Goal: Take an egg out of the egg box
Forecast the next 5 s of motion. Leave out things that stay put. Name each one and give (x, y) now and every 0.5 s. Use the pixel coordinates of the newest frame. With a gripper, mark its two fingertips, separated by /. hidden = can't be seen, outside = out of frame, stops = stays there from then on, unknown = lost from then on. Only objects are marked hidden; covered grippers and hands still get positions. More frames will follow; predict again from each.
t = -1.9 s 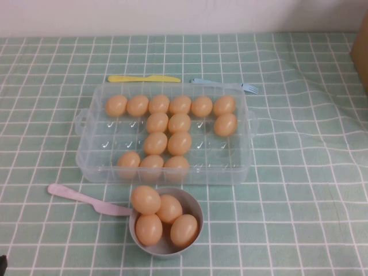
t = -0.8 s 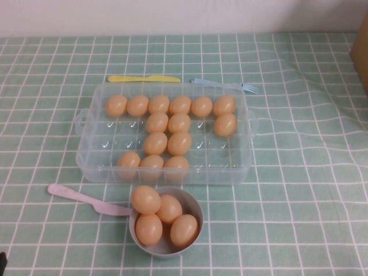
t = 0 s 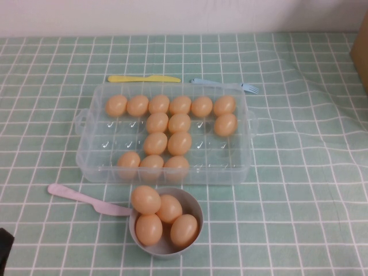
brown egg: (128, 165) (128, 165) (128, 165) (128, 165) (128, 165) (128, 165) (127, 166) (125, 167) (124, 167) (122, 163) (118, 150)
robot's left gripper: (2, 236)/(2, 236) (39, 216)/(39, 216) (96, 150)/(96, 150) (121, 146)/(121, 146) (118, 142)/(139, 150) (119, 147)/(140, 155) (117, 154)/(138, 162) (117, 156)/(137, 165) (118, 159)/(138, 167) (119, 161)/(135, 168) (110, 130)/(128, 138)

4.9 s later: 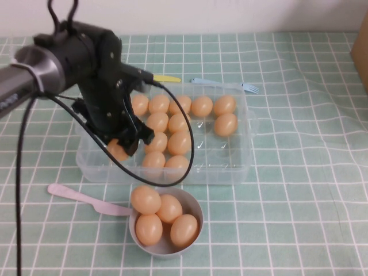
brown egg: (118, 150) hidden hidden hidden (186, 202) stops
robot's left gripper: (113, 144)/(130, 151) (138, 123)/(152, 139) (185, 184)/(196, 204) (189, 192)/(187, 213) (189, 196)/(183, 216) (192, 194)/(186, 214) (192, 196)/(186, 215) (191, 194)/(185, 217) (191, 181)/(184, 213) (138, 168)/(139, 175) (106, 154)/(106, 155)

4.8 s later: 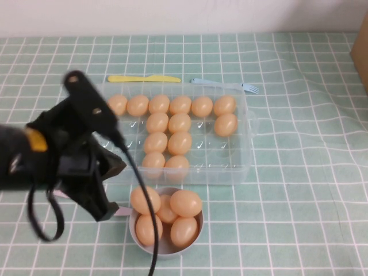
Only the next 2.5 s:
robot's left gripper: (118, 167)/(118, 167) (81, 137)/(81, 137) (50, 145)/(50, 145) outside outside outside

